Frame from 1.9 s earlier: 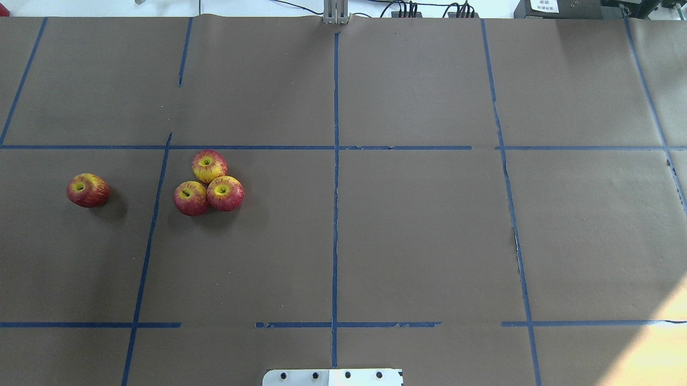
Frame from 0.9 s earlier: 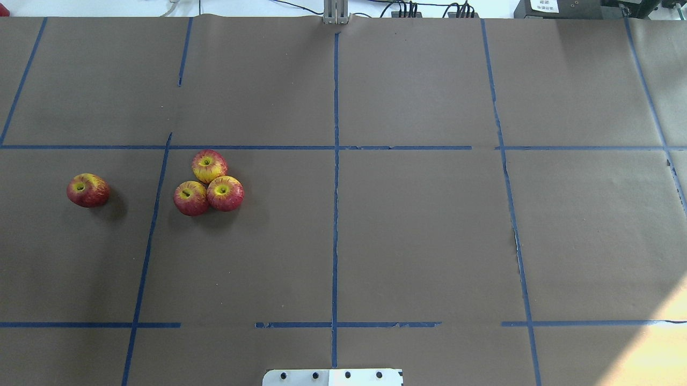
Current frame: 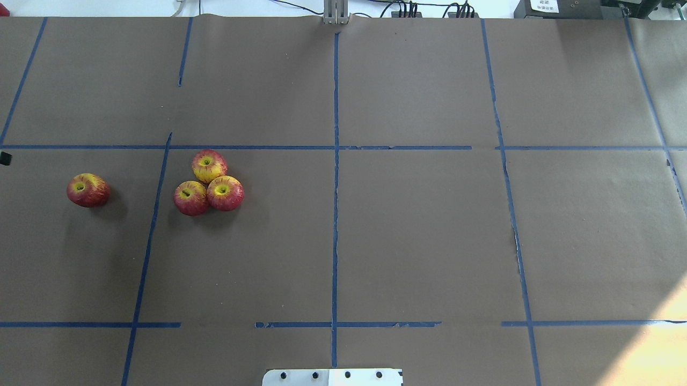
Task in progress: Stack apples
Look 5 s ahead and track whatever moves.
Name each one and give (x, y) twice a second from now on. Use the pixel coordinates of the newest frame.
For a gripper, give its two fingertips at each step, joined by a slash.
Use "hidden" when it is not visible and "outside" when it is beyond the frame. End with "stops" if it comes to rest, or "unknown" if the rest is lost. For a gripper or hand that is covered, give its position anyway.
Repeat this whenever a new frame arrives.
red-yellow apple: (88, 191) (88, 191) (88, 191) (88, 191) (89, 191) (93, 187) (121, 173) (165, 177) (191, 183) stops
robot's left gripper: (6, 170)/(44, 167) (49, 179)/(88, 174) (51, 182)/(90, 177) (62, 190)/(101, 186) (69, 193)/(106, 190) (77, 190)/(107, 188) (101, 175)/(132, 170) (160, 181)/(191, 172) (179, 188)/(210, 180) stops

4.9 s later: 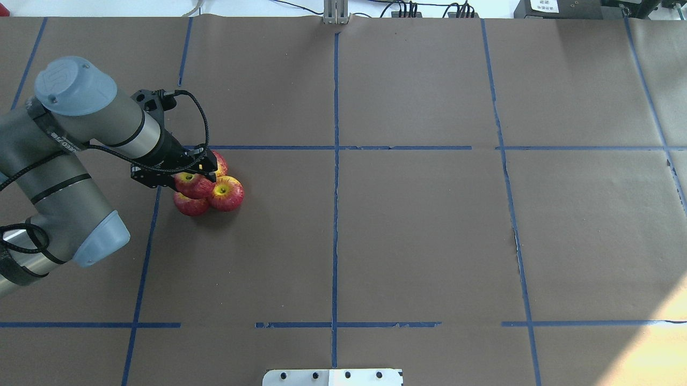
robot's left gripper: (180, 187)/(211, 179) (178, 182)/(209, 175) (180, 180)/(211, 172) (181, 180)/(212, 173) (179, 181)/(213, 173) (171, 176)/(211, 166) (116, 132)/(159, 127) outside/(30, 97) outside outside outside

